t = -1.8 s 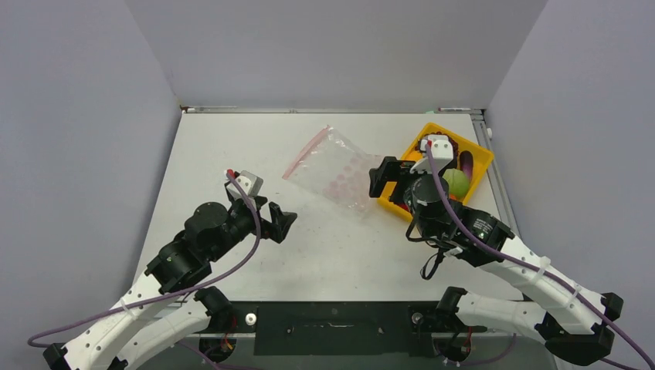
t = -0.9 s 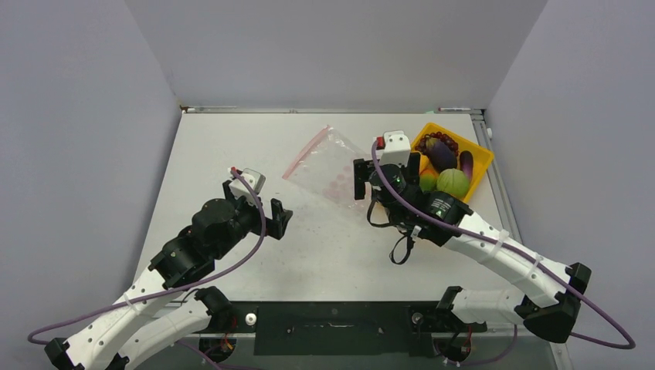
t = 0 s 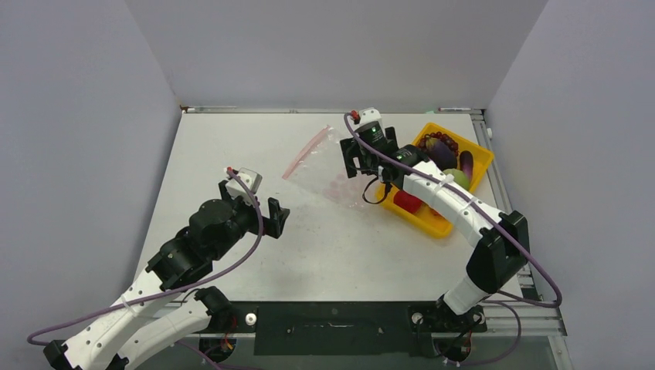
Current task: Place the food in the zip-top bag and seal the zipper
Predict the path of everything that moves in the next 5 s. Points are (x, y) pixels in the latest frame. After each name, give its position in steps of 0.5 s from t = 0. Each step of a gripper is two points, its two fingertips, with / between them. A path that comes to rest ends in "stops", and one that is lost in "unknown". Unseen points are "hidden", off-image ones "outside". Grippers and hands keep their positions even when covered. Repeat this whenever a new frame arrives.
clear zip-top bag with pink dots: (337, 172) (337, 172) (337, 172) (337, 172) (339, 172) (339, 168) (341, 168) (341, 179) (344, 193) (347, 210) (348, 221)
robot's left gripper: (257, 197)/(288, 209) (257, 197)/(288, 209) (256, 197)/(287, 210) (256, 197)/(287, 210) (255, 197)/(286, 210) (254, 197)/(285, 209) (248, 196)/(281, 206) (241, 195)/(275, 203) (242, 194)/(273, 201) (251, 196)/(278, 210) (266, 204)/(287, 224)
robot's right gripper: (353, 167)/(383, 158) (351, 163)/(379, 155) (350, 163)/(377, 155) (351, 169)/(375, 160) (362, 173)/(365, 172) (358, 164)/(360, 163) (366, 167)/(369, 166) (371, 180)/(374, 179) (380, 194)/(382, 192) (381, 211)/(383, 208) (382, 220)/(384, 217)

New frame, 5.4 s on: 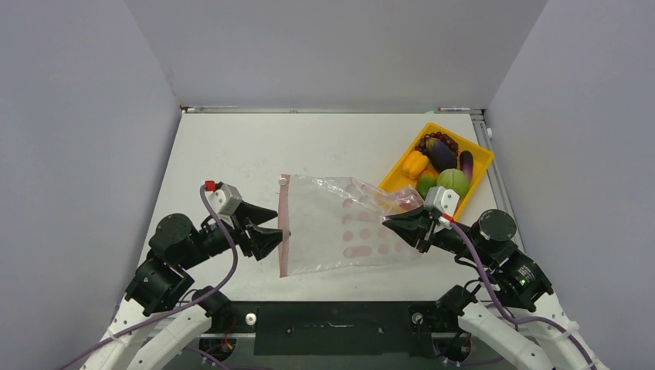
clear zip-top bag with pink dots: (348, 224) (348, 224) (348, 224) (326, 209) (274, 194) (242, 183) (247, 181) (255, 187) (254, 193) (258, 195) (260, 196)
robot's left gripper: (278, 213)/(289, 229) (285, 222)/(289, 228) (290, 226)/(290, 227) (284, 220)/(284, 221) (261, 203)/(262, 204) (239, 179)/(241, 179) (255, 182)/(256, 182) (262, 192)/(263, 193) (265, 196)/(266, 196) stops
robot's right gripper: (382, 221)/(384, 217) (383, 221)/(384, 217) (382, 221)/(384, 217) (380, 221)/(390, 204) (380, 208)/(405, 187) (378, 193)/(409, 179) (378, 189)/(412, 182) (380, 185)/(414, 185) (378, 181)/(409, 184) (382, 172)/(405, 178) (387, 166)/(406, 174)

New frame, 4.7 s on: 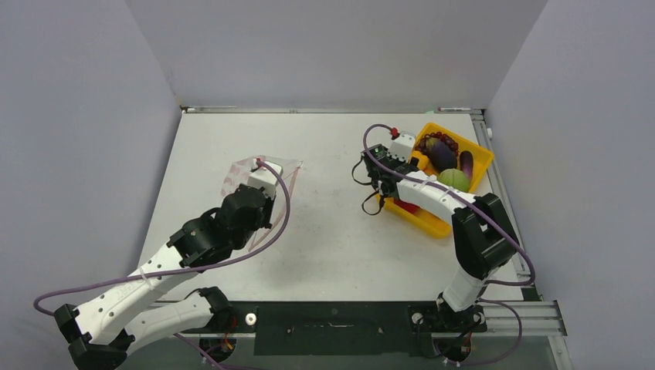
yellow produce tray: (436, 181) (436, 181) (436, 181) (433, 179) (423, 180) (408, 190) (387, 195) stops
yellow bell pepper: (414, 165) (416, 165) (417, 165) (414, 164) (404, 168) (385, 183) (362, 191) (359, 191) hidden hidden (357, 189)
robot's right gripper: (384, 171)/(404, 178) (387, 166)/(404, 174) (387, 167)/(399, 172) (389, 170)/(393, 172) (380, 178)/(385, 179) (367, 197)/(371, 197) (347, 212)/(351, 212) (345, 212)/(350, 212) (344, 208)/(351, 208) (340, 200)/(364, 200) (341, 197)/(371, 196)

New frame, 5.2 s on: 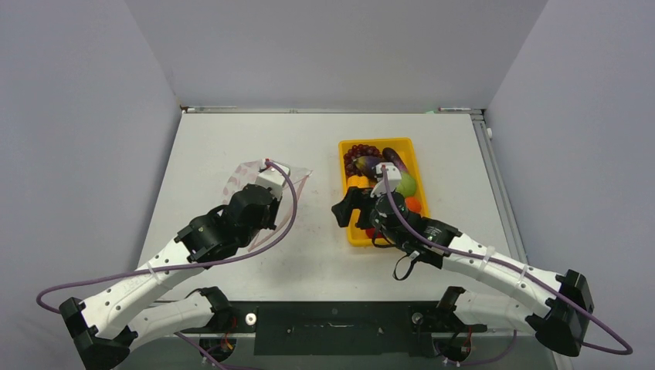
clear zip-top bag with pink dots: (263, 199) (263, 199) (263, 199) (263, 199) (262, 198) (275, 195) (279, 194) (275, 195) (268, 197) stops
robot's left gripper: (273, 202)/(274, 203) (273, 202)/(274, 203) (273, 202)/(274, 203) (272, 202)/(273, 202) (262, 197)/(263, 197) (255, 194)/(256, 194) stops
robot's right gripper: (333, 208)/(360, 205) (290, 223)/(316, 216) (279, 209)/(307, 206) (279, 204)/(308, 203) (292, 205)/(321, 205) (318, 205)/(348, 208) (326, 205)/(356, 208) (317, 207)/(348, 208) (300, 204)/(331, 202) (295, 202)/(326, 197) (324, 199)/(358, 191)

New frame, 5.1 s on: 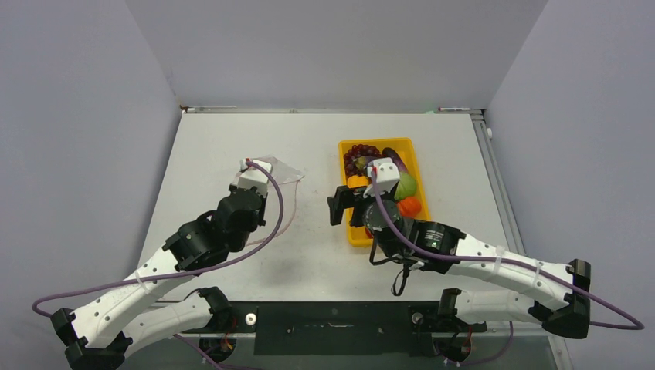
yellow bell pepper: (357, 189) (357, 189) (357, 189) (357, 189) (357, 189) (357, 189) (357, 189) (357, 188) (356, 186) (340, 193) (310, 218)
robot's right gripper: (329, 198)/(364, 191) (363, 197)/(398, 193) (367, 196)/(400, 194) (358, 194)/(387, 192) (351, 185)/(378, 185) (350, 182)/(375, 183) (349, 182)/(369, 183) (350, 182)/(369, 183) (347, 176)/(367, 176) (336, 184)/(356, 182) (306, 214)/(324, 206)

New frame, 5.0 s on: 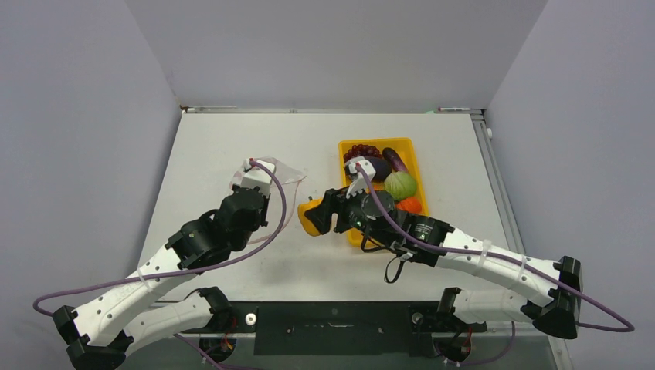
yellow bell pepper: (312, 217) (292, 224) (284, 214) (287, 208) (288, 209) (268, 211) hidden hidden hidden hidden hidden
robot's right gripper: (308, 212)/(327, 204) (285, 221)/(304, 212) (276, 209)/(297, 202) (281, 202)/(303, 198) (285, 205)/(308, 201) (282, 206)/(312, 202) (296, 197)/(327, 194) (331, 186)/(365, 185) (367, 177)/(401, 180) (381, 184)/(412, 186) (392, 181)/(422, 186)

